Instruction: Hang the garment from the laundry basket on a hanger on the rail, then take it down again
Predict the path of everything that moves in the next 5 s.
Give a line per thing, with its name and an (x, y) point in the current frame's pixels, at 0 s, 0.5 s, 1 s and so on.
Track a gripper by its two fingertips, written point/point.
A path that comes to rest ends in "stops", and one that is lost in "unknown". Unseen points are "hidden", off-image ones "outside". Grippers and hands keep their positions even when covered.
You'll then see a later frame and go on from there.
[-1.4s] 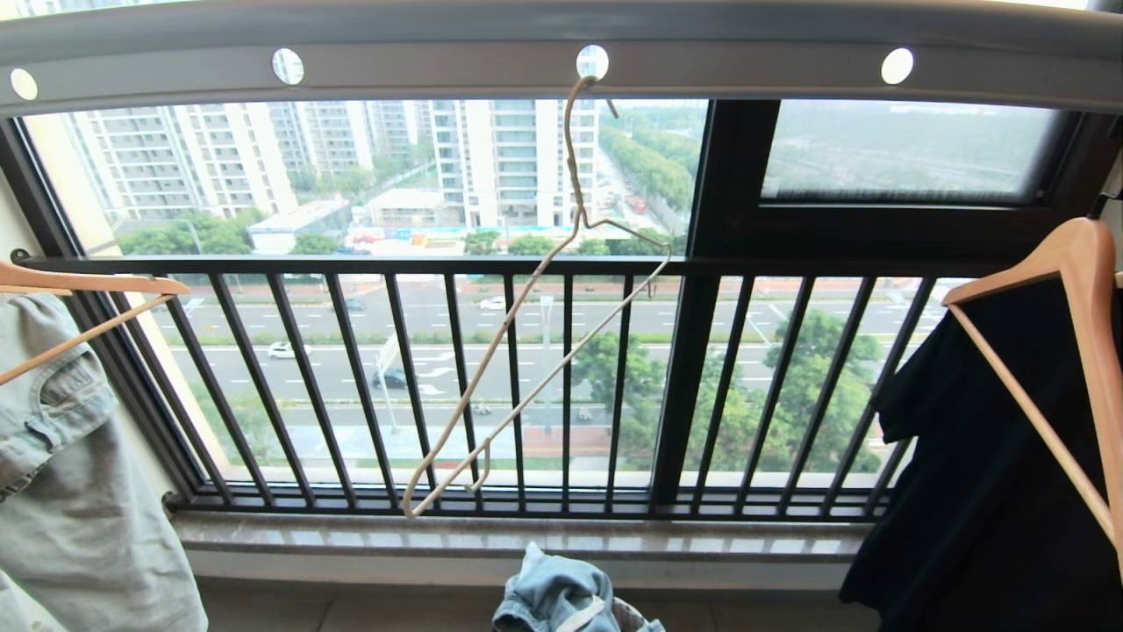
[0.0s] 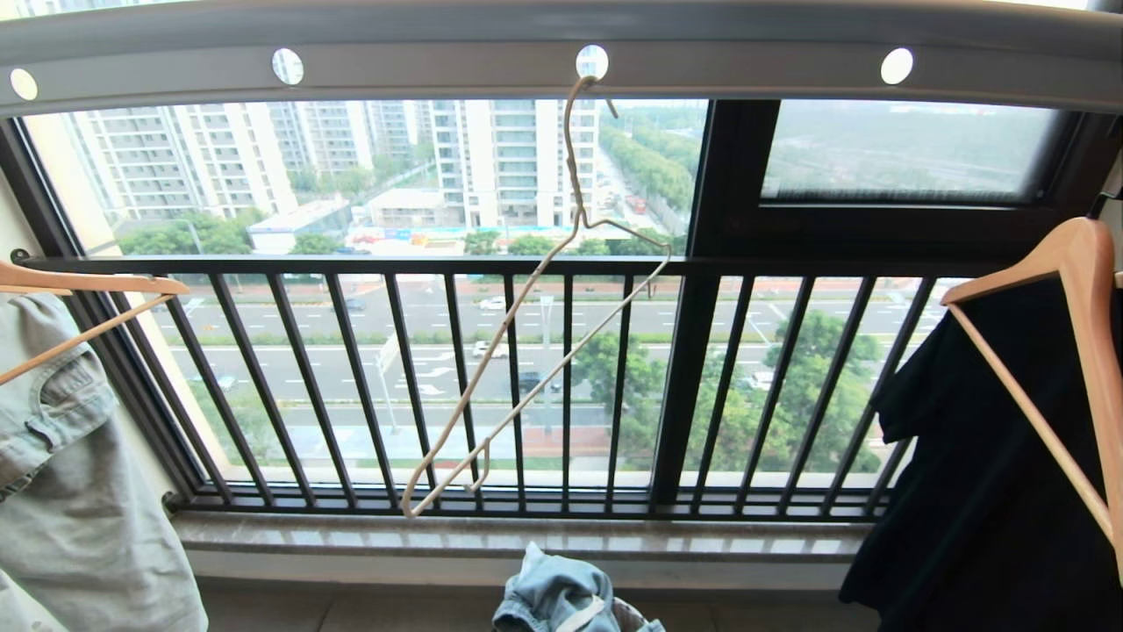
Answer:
beige wire hanger: (540, 309) (540, 309) (540, 309) (540, 309) (540, 309) (540, 309) (539, 305) (537, 295) (524, 288) (495, 286) (475, 331)
robot's left gripper: outside outside (108, 440)/(111, 442) (323, 333)/(326, 335) (464, 290)/(521, 313) (511, 286)/(596, 316) (521, 301)/(597, 329) (545, 322)/(552, 324) (529, 304)/(536, 307) (499, 299)/(506, 302) (436, 361)/(443, 365)

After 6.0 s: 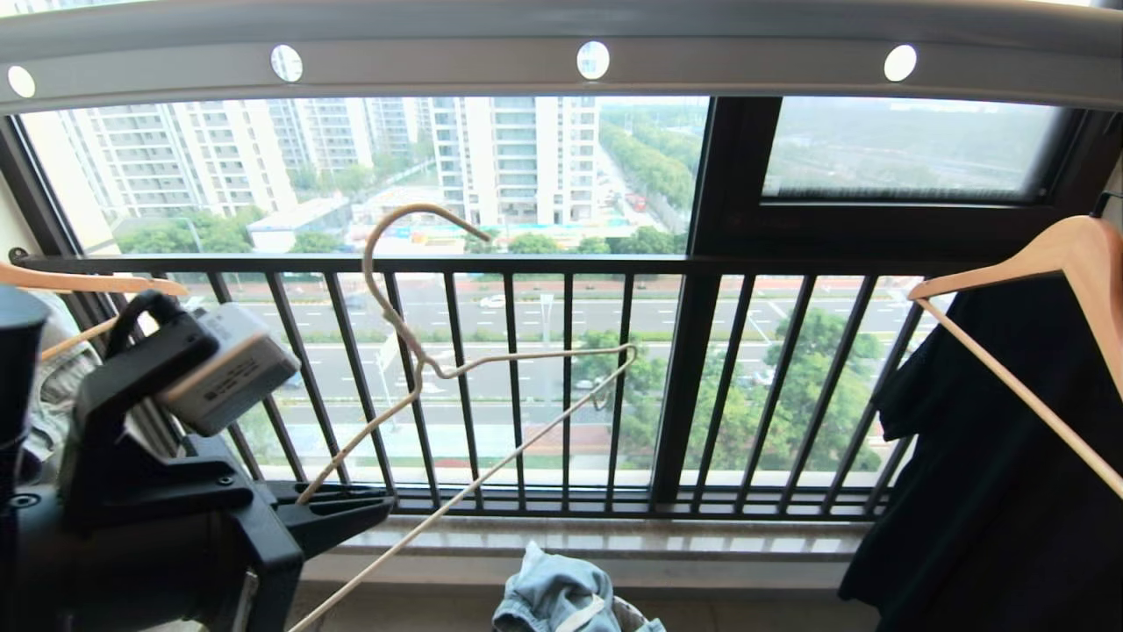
beige wire hanger: (439, 442) (456, 461) (474, 479) (488, 493) stops
light blue denim shorts: (565, 600) (565, 600) (565, 600) (565, 600) (566, 599) (568, 596) (570, 592) (574, 588) (578, 579) (581, 566) (585, 553)
robot's left gripper: (387, 490)/(393, 495) (436, 495)/(442, 501) (456, 526)/(462, 532) stops

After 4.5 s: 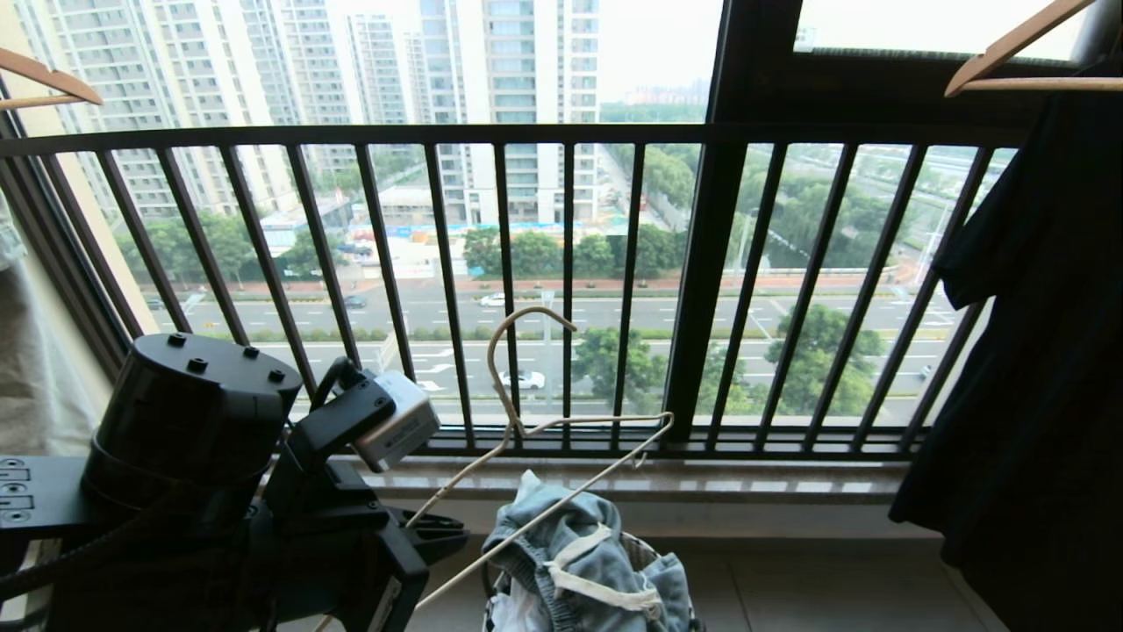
beige wire hanger: (491, 486) (491, 487) (491, 488) (491, 488) (491, 488) (491, 486) (490, 483) (488, 480) (486, 476) (483, 472) (475, 466)
light blue denim shorts: (581, 567) (585, 554) (588, 544) (590, 538) (591, 533) (592, 526) (593, 517) (593, 505) (595, 493) (595, 480) (596, 469)

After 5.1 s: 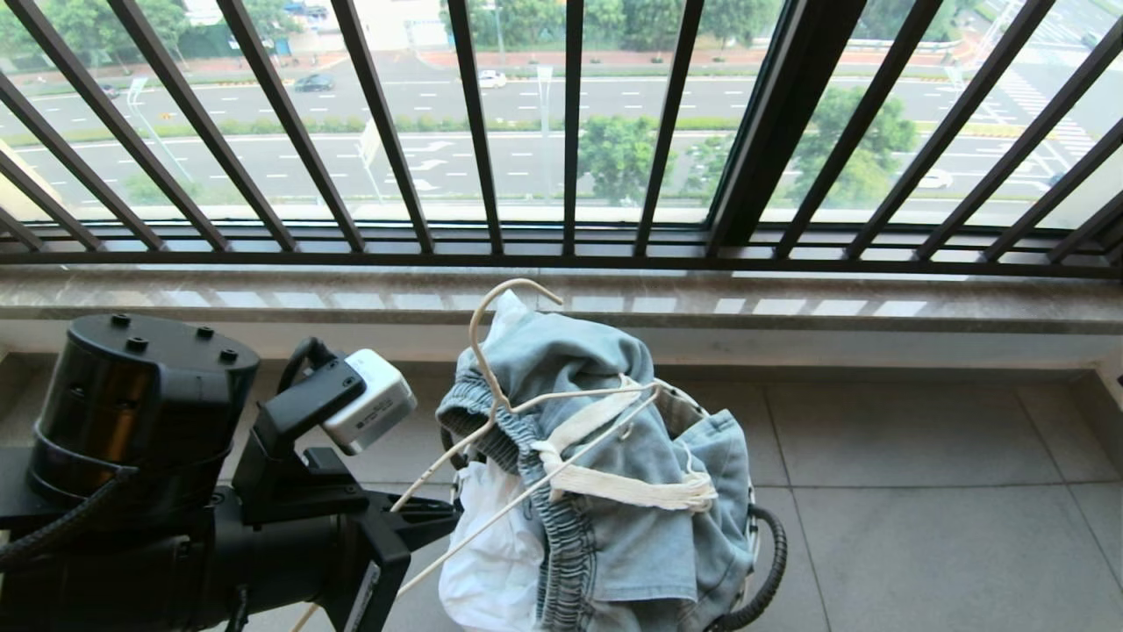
beige wire hanger: (474, 465) (443, 426) (386, 364) (334, 317) (304, 287) (293, 276) (277, 258) (255, 237) (237, 224) (222, 213) (218, 250)
robot's left gripper: (457, 511)/(463, 517) (437, 473)/(442, 479) (393, 401)/(400, 405) (345, 343)/(351, 346) (312, 325)/(319, 327) (301, 314)/(308, 317) (290, 303)/(297, 305) (251, 276)/(259, 277) (237, 269)/(245, 270) (221, 260)/(229, 262) (216, 261)/(223, 263)
robot's right gripper: outside outside outside (870, 421)/(871, 421) (684, 435)/(686, 434) (598, 435)/(599, 434) (513, 458)/(555, 422) (462, 445)/(525, 389) (441, 455)/(508, 393) (457, 422)/(503, 379) (495, 389)/(499, 385)

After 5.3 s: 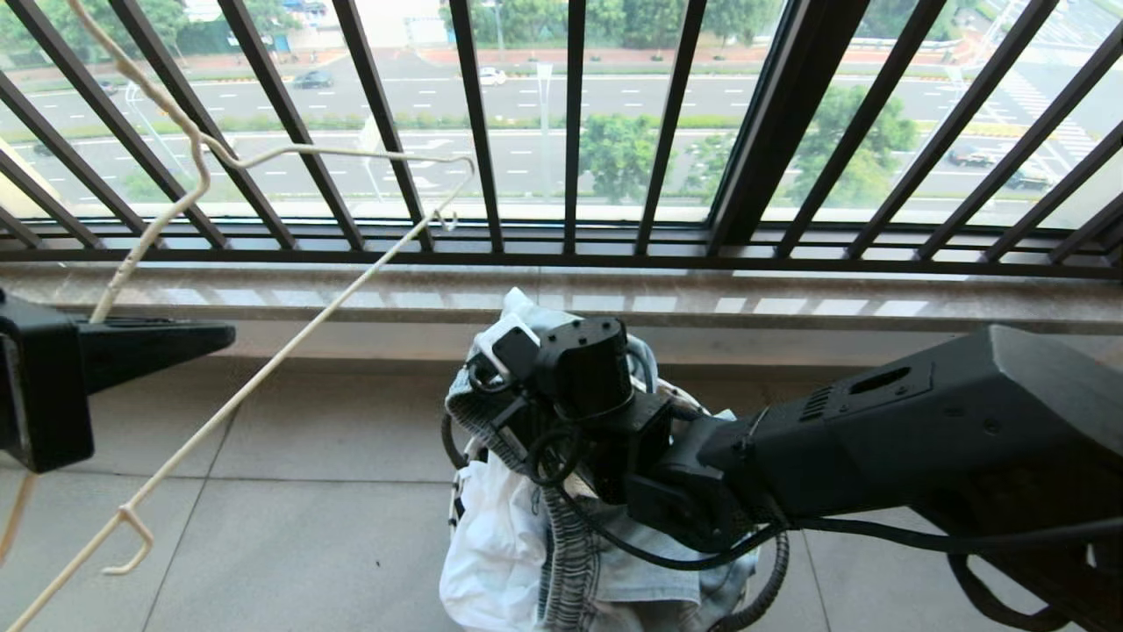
beige wire hanger: (219, 291) (244, 334) (268, 377) (303, 404) (361, 398) (412, 387) (439, 356) (444, 331) (427, 323) (426, 325) (434, 296)
light blue denim shorts: (600, 463) (609, 458) (617, 453) (623, 445) (625, 431) (626, 413) (625, 381) (629, 357) (626, 352) (615, 352) (600, 339)
robot's left gripper: (225, 324)/(233, 326) (268, 370)/(275, 373) (271, 452)/(277, 458) (267, 476)/(273, 483) (323, 498)/(329, 505) (413, 419)/(421, 421) (419, 355)/(427, 356) (403, 339)/(412, 340) (371, 331)/(381, 332) (391, 325)/(400, 326) (395, 305)/(405, 306)
robot's right gripper: (510, 387)/(515, 383) (544, 317)/(549, 314) (573, 280)/(579, 277) (595, 273)/(600, 270) (594, 253)/(599, 250) (598, 213)/(604, 210) (628, 164)/(635, 161) (664, 137)/(671, 135) (649, 133)/(656, 131) (579, 150)/(587, 148) (525, 215)/(533, 212)

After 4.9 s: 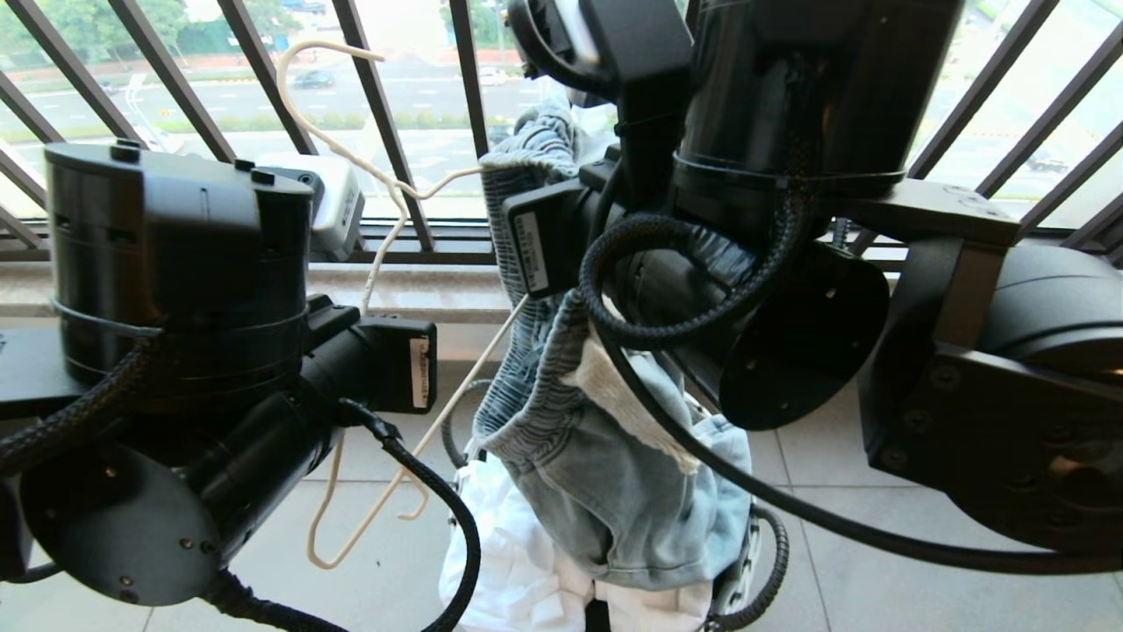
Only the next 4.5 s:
beige wire hanger: (432, 305) (441, 269) (447, 253) (444, 242) (440, 234) (439, 234) (431, 226) (417, 229) (378, 284) (344, 323)
light blue denim shorts: (605, 346) (586, 320) (580, 310) (577, 301) (570, 305) (564, 312) (557, 295) (551, 282) (548, 289) (544, 298)
robot's left gripper: (392, 313)/(401, 314) (429, 285)/(438, 285) (447, 275)/(456, 274) (446, 260)/(455, 259) (444, 255)/(453, 254) (458, 243)/(467, 242) (473, 232)/(481, 231) (461, 241)/(468, 241) (437, 286)/(441, 289) (426, 383)/(427, 390)
robot's right gripper: (546, 192)/(555, 190) (477, 214)/(487, 211) (452, 205)/(462, 202) (430, 217)/(478, 201) (408, 222)/(534, 181) (544, 240)/(665, 195) (718, 230)/(721, 228) (763, 215)/(765, 214) (794, 190)/(797, 188) (800, 211)/(825, 185)

